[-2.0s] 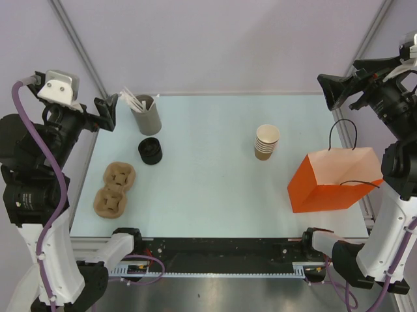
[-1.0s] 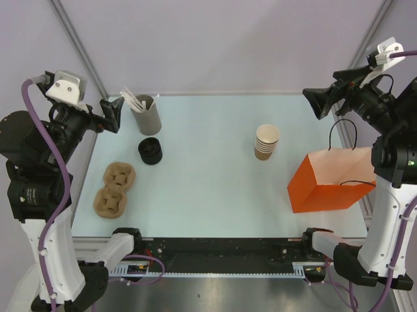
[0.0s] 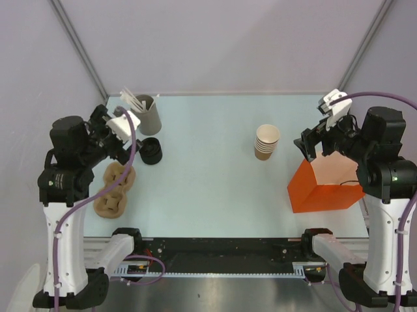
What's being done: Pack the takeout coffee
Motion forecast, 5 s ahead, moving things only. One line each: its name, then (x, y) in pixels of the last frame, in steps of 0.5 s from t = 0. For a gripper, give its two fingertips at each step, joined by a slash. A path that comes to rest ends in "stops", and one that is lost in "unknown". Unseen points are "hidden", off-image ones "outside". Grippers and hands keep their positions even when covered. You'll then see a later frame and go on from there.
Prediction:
robot's left gripper: (113, 119)/(135, 140) (112, 145)/(119, 171) (111, 166)/(112, 191) (117, 174)/(116, 197) (117, 174)/(117, 196) (116, 178)/(116, 193) (117, 183)/(117, 190) (118, 183)/(117, 193) (116, 187)/(116, 187) (114, 180)/(114, 180) (116, 187)/(116, 188)
robot's right gripper: (296, 140)/(319, 122) (294, 148)/(316, 129) (292, 149)/(314, 129) (294, 146)/(315, 129) stops

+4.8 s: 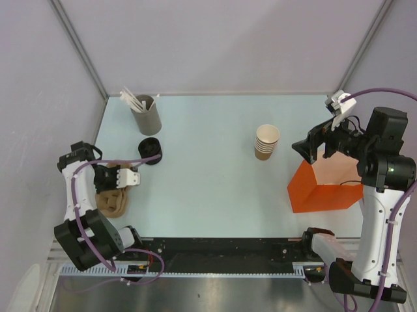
brown pulp cup carrier: (113, 186) (114, 186) (115, 188) (116, 189) (117, 190) (117, 189) (117, 189) (114, 186) (114, 175) (135, 166) (177, 167)
robot's left gripper: (116, 187)/(116, 187) (115, 187)/(115, 188) (115, 186)/(115, 190) (117, 188)/(117, 193) (117, 185)/(117, 190) (116, 183)/(116, 189) (116, 187)/(116, 188) (114, 185)/(114, 185) (109, 173)/(109, 173) (134, 163)/(134, 163) (180, 166)/(180, 166)
robot's right gripper: (293, 144)/(313, 128) (293, 145)/(313, 128) (293, 145)/(313, 129) (293, 145)/(313, 129) (293, 145)/(313, 129) (293, 145)/(313, 129) (293, 144)/(313, 128) (294, 143)/(314, 127) (294, 143)/(314, 127) (290, 143)/(310, 127) (285, 144)/(303, 128)

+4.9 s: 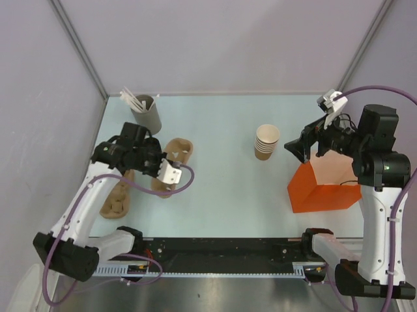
brown pulp cup carrier: (172, 167) (200, 167) (214, 168) (218, 169) (218, 169) (218, 169) (218, 169) (218, 169) (218, 168) (219, 167) (220, 152)
robot's left gripper: (170, 166)/(170, 166) (207, 168)/(207, 168) (219, 164)/(218, 167) (209, 136)/(209, 159) (157, 119)/(174, 140) (122, 121)/(145, 132) (119, 126)/(142, 135) (121, 128)/(143, 137) stops
robot's right gripper: (285, 144)/(304, 128) (284, 145)/(304, 128) (284, 146)/(304, 129) (276, 144)/(293, 125) (235, 152)/(245, 132) (220, 170)/(228, 153) (217, 176)/(225, 159) (217, 177)/(224, 161) (216, 176)/(222, 163) (218, 173)/(221, 165) (215, 166)/(218, 160)

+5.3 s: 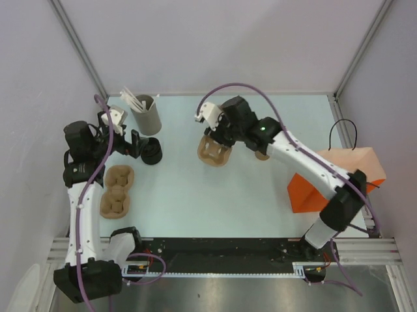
brown pulp cup carrier: (221, 139) (311, 84) (388, 91) (395, 95) (397, 96) (395, 97) (393, 97) (389, 97) (382, 95) stops
orange paper bag: (334, 180) (334, 180) (334, 180) (334, 180) (334, 180) (334, 180) (333, 180) (328, 175) (314, 165) stops
robot's left gripper: (128, 126)/(148, 138) (199, 111)/(210, 135) (284, 123)/(286, 150) (321, 129)/(323, 157) (320, 138)/(321, 154) (319, 140)/(320, 153) (318, 151)/(318, 151) (312, 145)/(312, 145) (293, 138)/(293, 138) (273, 130)/(276, 152) (291, 146)/(278, 167)
robot's right gripper: (216, 140)/(220, 132) (301, 84)/(312, 79) (393, 85)/(410, 85) (403, 90)/outside (400, 90)/(416, 91) (397, 91)/(413, 92) (395, 92)/(410, 93) (390, 91)/(405, 91) (382, 89)/(397, 89) stops

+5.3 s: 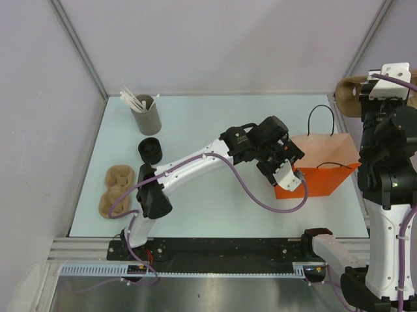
brown pulp cup carrier: (381, 94) (380, 94) (379, 95) (379, 95) (374, 92) (365, 89) (352, 88) (319, 90) (266, 90) (246, 98) (240, 104)
orange paper bag: (315, 166) (314, 165) (313, 165) (285, 170) (252, 164) (231, 156) (222, 149) stops
robot's left gripper: (295, 152)/(280, 169) (295, 154)/(288, 161) (291, 157)/(291, 157) (271, 162)/(271, 162) (233, 167)/(233, 167) (206, 150)/(206, 150) (209, 146)/(209, 147) (210, 128)/(207, 154) (178, 77)/(191, 106) (156, 62)/(179, 81) (167, 73)/(188, 89)
robot's right gripper: (379, 89)/(393, 88) (376, 90)/(391, 89) (376, 90)/(391, 89) (376, 89)/(390, 89) (371, 89)/(385, 88) (358, 87)/(372, 86) (342, 87)/(355, 84) (310, 85)/(321, 80) (256, 91)/(263, 84) (242, 100)/(248, 93) (233, 107)/(239, 100)

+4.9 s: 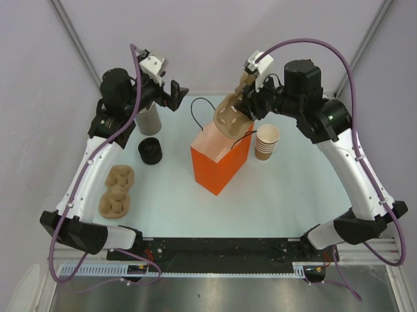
brown pulp cup carrier: (242, 103) (237, 108) (221, 116) (220, 117) (220, 122) (222, 128) (223, 130) (222, 135) (222, 137) (222, 140) (222, 144)
robot's left gripper: (166, 72)/(187, 88) (170, 78)/(190, 93) (178, 82)/(196, 98) (187, 92)/(202, 106) (190, 94)/(204, 107) (193, 98)/(203, 108) (193, 100)/(203, 110) (194, 102)/(203, 112) (195, 105)/(202, 112) (200, 105)/(203, 108) (202, 108)/(202, 108)
robot's right gripper: (235, 106)/(241, 99) (229, 112)/(235, 104) (214, 120)/(218, 113) (214, 120)/(218, 115) (214, 128)/(218, 124) (215, 132)/(219, 129) (219, 132)/(224, 129) (218, 139)/(223, 135) (219, 142)/(225, 138) (222, 147)/(228, 143) (223, 151)/(228, 146)

